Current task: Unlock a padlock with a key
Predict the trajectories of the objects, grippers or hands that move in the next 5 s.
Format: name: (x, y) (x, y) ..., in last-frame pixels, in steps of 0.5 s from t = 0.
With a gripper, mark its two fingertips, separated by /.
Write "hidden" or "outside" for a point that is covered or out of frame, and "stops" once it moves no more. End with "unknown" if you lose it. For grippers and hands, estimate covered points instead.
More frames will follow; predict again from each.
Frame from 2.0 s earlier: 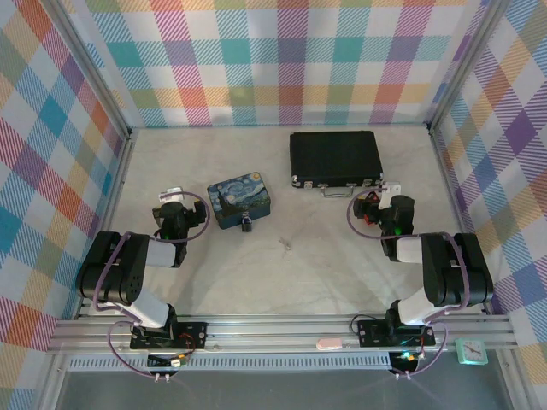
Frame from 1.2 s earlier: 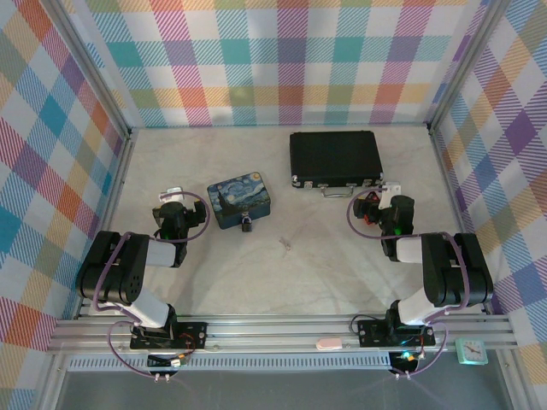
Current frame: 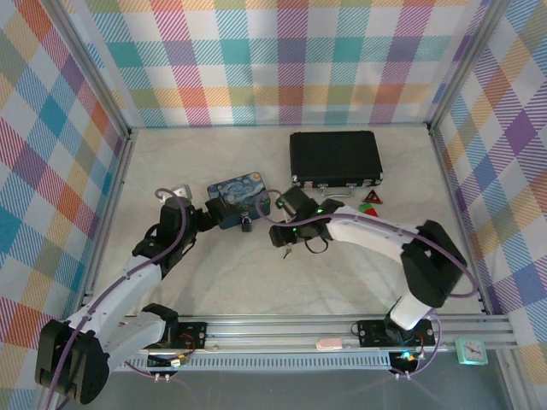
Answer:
small silver keys on a ring: (286, 249) (285, 253) (293, 248) (295, 237) (296, 225) (298, 232) (296, 226) (292, 223) (290, 220) (291, 214) (292, 207)
robot's left gripper: (189, 211)/(217, 203) (190, 221)/(218, 212) (196, 219)/(223, 210) (244, 217)/(265, 209) (268, 215)/(284, 202) (267, 212)/(285, 199) (274, 221)/(288, 208) (281, 218)/(290, 207) (284, 214)/(289, 209) (284, 204)/(284, 204) (286, 185)/(286, 185)
robot's right gripper: (278, 234)/(294, 228) (282, 247)/(293, 242) (290, 239)/(290, 239) (307, 218)/(308, 218) (301, 216)/(301, 216) (301, 225)/(301, 225) (301, 220)/(301, 220) (295, 217)/(296, 217) (293, 216)/(293, 216) (292, 213)/(298, 213) (294, 195)/(299, 194)

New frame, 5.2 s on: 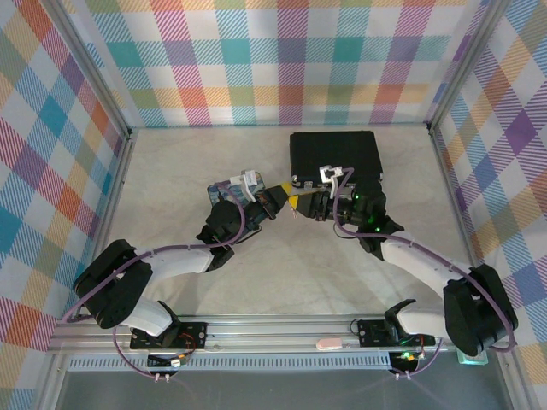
blue Starry Night tin box: (238, 200) (238, 200) (238, 200) (238, 200) (238, 200) (238, 199) (237, 197) (238, 195) (237, 194) (235, 192) (233, 190)
small silver keys on a ring: (292, 205) (290, 200) (292, 205) (294, 211) (296, 214) (297, 214) (297, 214) (297, 214) (297, 214) (295, 215) (283, 221)
robot's left gripper: (287, 182)/(287, 182) (288, 180)/(288, 180) (279, 183)/(285, 182) (231, 201)/(253, 195) (235, 228)/(251, 226) (237, 227)/(250, 225) (238, 223)/(251, 221) (243, 216)/(251, 215) (243, 217)/(252, 214) (249, 213)/(253, 212) (249, 207)/(251, 205)
robot's right gripper: (291, 195)/(295, 194) (290, 195)/(292, 194) (291, 194)/(291, 194) (296, 207)/(296, 207) (299, 213)/(300, 213) (300, 212)/(300, 212) (300, 212)/(301, 212) (300, 213)/(301, 213) (300, 213)/(301, 212) (300, 212)/(301, 212) (285, 222)/(285, 222)

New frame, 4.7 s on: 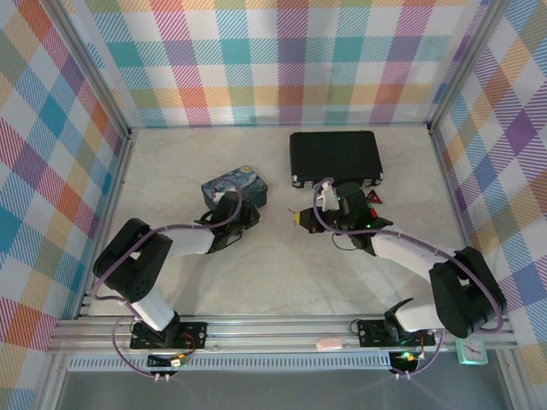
blue Starry Night tin box: (234, 191) (232, 189) (236, 182) (238, 179) stops
small silver keys on a ring: (294, 216) (275, 225) (270, 220) (266, 214) (264, 210) (263, 210) (263, 210) (263, 211) (265, 214) (265, 213) (263, 209)
robot's left gripper: (251, 211)/(254, 210) (249, 204)/(251, 203) (253, 194)/(253, 192) (254, 195)/(255, 194) stops
robot's right gripper: (297, 214)/(298, 214) (279, 223)/(279, 223) (272, 221)/(272, 221) (270, 217)/(271, 217) (266, 207)/(266, 207) (267, 210)/(268, 210) (267, 211)/(267, 211) (264, 209)/(264, 209) (268, 213)/(268, 213) (268, 212)/(268, 212) (266, 209)/(266, 209)

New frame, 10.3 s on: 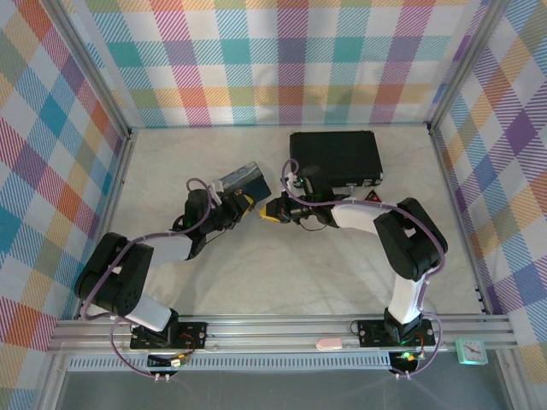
blue Starry Night tin box: (240, 187) (241, 189) (240, 192) (242, 198) (250, 200) stops
small black padlock: (250, 205) (252, 207) (255, 208) hidden hidden hidden hidden hidden hidden (257, 224) (257, 224)
small silver keys on a ring: (258, 211) (260, 209) (263, 210) (273, 220) (282, 225) (280, 214) (279, 206) (279, 205) (281, 202) (286, 195) (285, 205)
robot's left gripper: (252, 202)/(253, 201) (250, 203)/(251, 202) (254, 210)/(256, 208) (252, 216)/(254, 214) (254, 221)/(262, 213) (263, 211)/(270, 203) (272, 205)/(276, 200) (275, 201)/(276, 199) (275, 198)/(275, 197) (282, 188)/(282, 188) (283, 201)/(283, 201)
robot's right gripper: (262, 210)/(262, 210) (261, 205)/(261, 205) (264, 207)/(264, 207) (276, 218)/(277, 218) (284, 219)/(285, 219) (284, 204)/(285, 205) (282, 196)/(282, 196) (282, 195)/(282, 195) (287, 193)/(291, 198) (295, 190)/(298, 192) (295, 195)/(297, 194)

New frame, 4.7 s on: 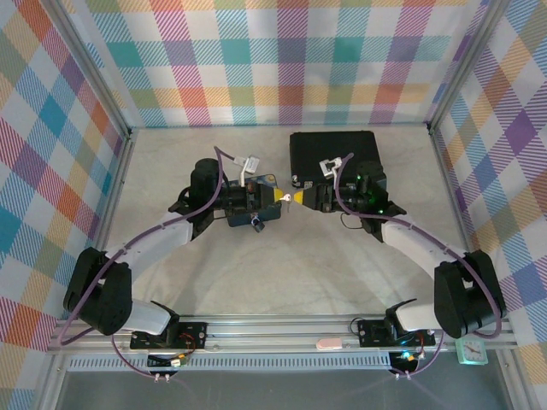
small silver keys on a ring: (286, 200) (285, 208) (285, 210) (286, 211) (290, 210) (297, 207) (298, 207) (298, 208) (297, 211) (295, 214) (293, 218)
robot's left gripper: (283, 193)/(284, 193) (283, 202)/(283, 202) (285, 200)/(285, 200) (276, 192)/(282, 195) (236, 214)/(254, 204) (243, 228)/(263, 221) (253, 228)/(268, 224) (251, 221)/(261, 218) (254, 219)/(261, 217) (251, 220)/(258, 217) (238, 225)/(253, 221)
robot's right gripper: (295, 193)/(298, 193) (293, 196)/(295, 195) (286, 204)/(287, 203) (287, 204)/(287, 203) (291, 205)/(291, 205) (303, 204)/(303, 204) (304, 207)/(304, 207) (303, 207)/(304, 207) (303, 208)/(303, 208) (299, 215)/(299, 215) (297, 217)/(298, 217)

